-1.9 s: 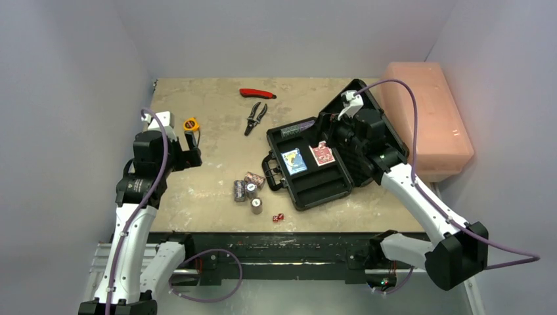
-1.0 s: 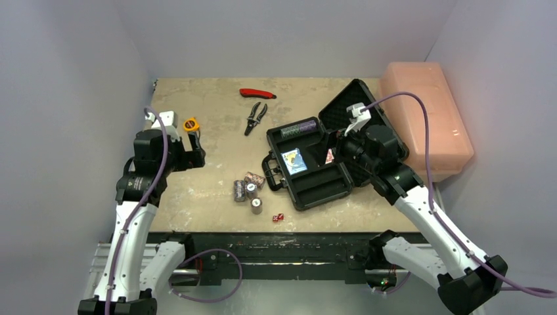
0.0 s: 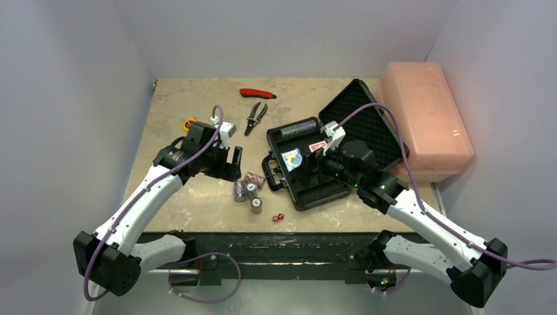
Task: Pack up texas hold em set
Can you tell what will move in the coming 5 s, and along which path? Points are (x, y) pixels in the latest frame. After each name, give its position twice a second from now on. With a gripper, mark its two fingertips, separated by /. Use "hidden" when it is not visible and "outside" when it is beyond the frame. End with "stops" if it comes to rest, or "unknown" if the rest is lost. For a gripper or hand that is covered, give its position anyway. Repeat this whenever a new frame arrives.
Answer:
robot's left gripper: (221, 170)/(241, 175) (228, 177)/(249, 183) (238, 182)/(257, 186) (246, 183)/(260, 186) (247, 186)/(260, 189) (247, 187)/(259, 189) (249, 187)/(258, 189) (248, 187)/(257, 189) (248, 184)/(258, 185) (251, 184)/(260, 186) (255, 178)/(264, 181)
robot's right gripper: (291, 171)/(310, 160) (298, 167)/(319, 161) (303, 168)/(326, 164) (304, 168)/(326, 164) (303, 168)/(326, 165) (303, 169)/(326, 165) (304, 170)/(327, 166) (304, 170)/(326, 166) (302, 170)/(325, 166) (300, 168)/(323, 163) (299, 170)/(321, 163)

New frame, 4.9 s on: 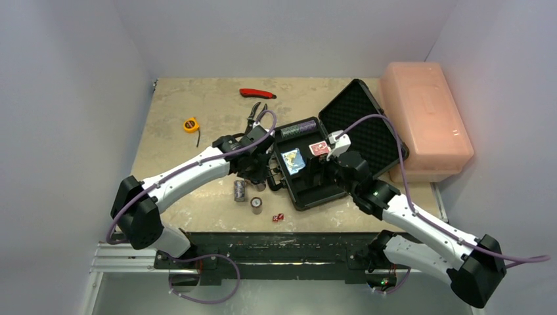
purple poker chip stack: (259, 184) (260, 183) (262, 186) (265, 188) (269, 190) stops
robot's left gripper: (255, 179)/(264, 181) (255, 177)/(264, 180) (259, 179)/(267, 184) (263, 179)/(270, 184) (264, 182)/(271, 187) (265, 183)/(271, 188) (265, 183)/(272, 187) (265, 183)/(271, 187) (265, 183)/(271, 187) (264, 184)/(270, 188) (260, 177)/(271, 185)
robot's right gripper: (299, 170)/(321, 163) (296, 178)/(314, 166) (287, 194)/(300, 175) (282, 205)/(294, 182) (278, 211)/(289, 187) (274, 208)/(284, 185) (267, 197)/(277, 178) (263, 196)/(271, 180) (261, 195)/(268, 182) (261, 196)/(266, 186) (261, 198)/(266, 188)

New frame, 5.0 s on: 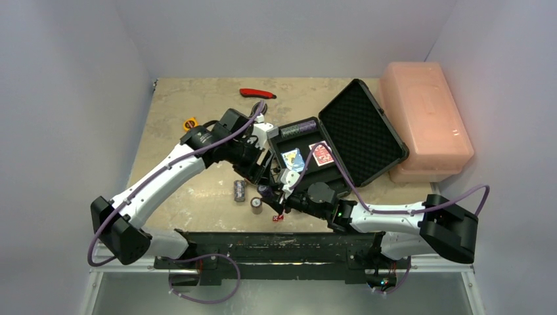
purple poker chip stack: (267, 192) (267, 191) (269, 189) (265, 181) hidden hidden (284, 140) (300, 134) (306, 132) stops
robot's left gripper: (259, 176)/(271, 184) (249, 166)/(268, 177) (224, 147)/(248, 158) (206, 142)/(233, 149) (198, 140)/(226, 147) (195, 140)/(224, 146) (193, 140)/(222, 145) (194, 140)/(222, 146) stops
robot's right gripper: (261, 198)/(267, 188) (262, 198)/(267, 188) (264, 196)/(270, 187) (258, 183)/(266, 176) (256, 183)/(265, 180) (259, 167)/(269, 166) (284, 132)/(293, 138) (299, 126)/(306, 135) (307, 125)/(312, 133) stops

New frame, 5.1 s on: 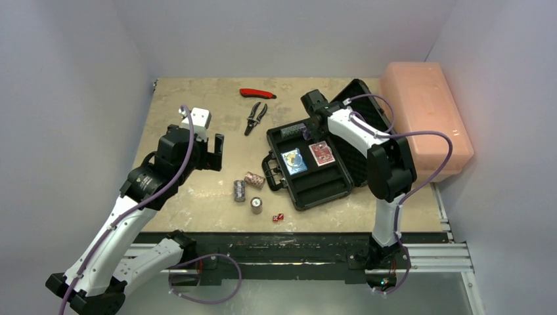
robot's right gripper: (311, 128)/(316, 137) (310, 131)/(314, 139) (310, 131)/(314, 140) (309, 129)/(315, 140) (308, 125)/(315, 140) (311, 124)/(318, 140) (315, 123)/(322, 139) (320, 123)/(330, 135) (319, 130)/(332, 135) (308, 140)/(317, 140) (296, 143)/(296, 143)

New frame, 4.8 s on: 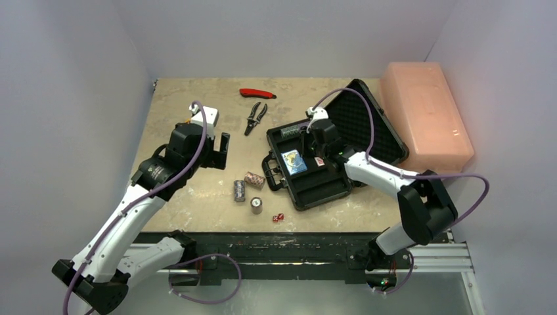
robot's left gripper: (198, 146)/(224, 152) (200, 146)/(226, 153) (201, 147)/(227, 154) (201, 147)/(227, 154) (202, 147)/(228, 154) (203, 148)/(229, 155) (204, 149)/(229, 156) (212, 153)/(236, 160) (234, 171)/(256, 179) (237, 189)/(259, 197) (242, 198)/(262, 205)
robot's right gripper: (297, 146)/(300, 146) (296, 138)/(296, 138) (304, 139)/(304, 139) (303, 137)/(307, 137) (305, 137)/(319, 136) (313, 139)/(333, 138) (315, 138)/(339, 141) (315, 146)/(337, 148) (319, 154)/(341, 157) (320, 156)/(343, 160) (320, 158)/(342, 162)

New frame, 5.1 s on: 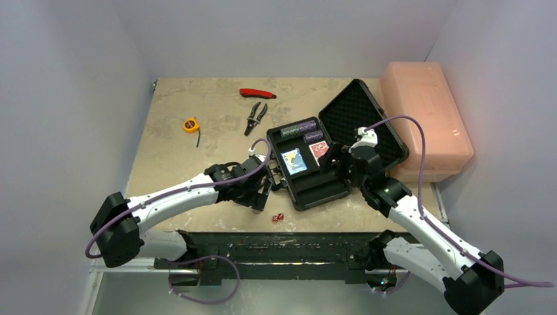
brown poker chip stack: (256, 205) (256, 205) (256, 205) (256, 205) hidden hidden hidden (260, 199) (259, 195) (260, 191) hidden
robot's left gripper: (242, 199)/(263, 206) (244, 200)/(264, 207) (247, 201)/(265, 207) (250, 203)/(264, 209) (253, 207)/(262, 210) (254, 207)/(262, 211) (254, 205)/(262, 208) (254, 197)/(262, 201) (250, 197)/(258, 200) (253, 191)/(262, 194) (258, 173)/(267, 175)
robot's right gripper: (320, 159)/(342, 162) (319, 159)/(342, 162) (319, 160)/(342, 163) (319, 160)/(342, 164) (319, 160)/(342, 164) (319, 160)/(342, 164) (319, 158)/(342, 162) (316, 152)/(339, 156) (318, 152)/(340, 156) (321, 155)/(342, 159) (315, 153)/(336, 151)

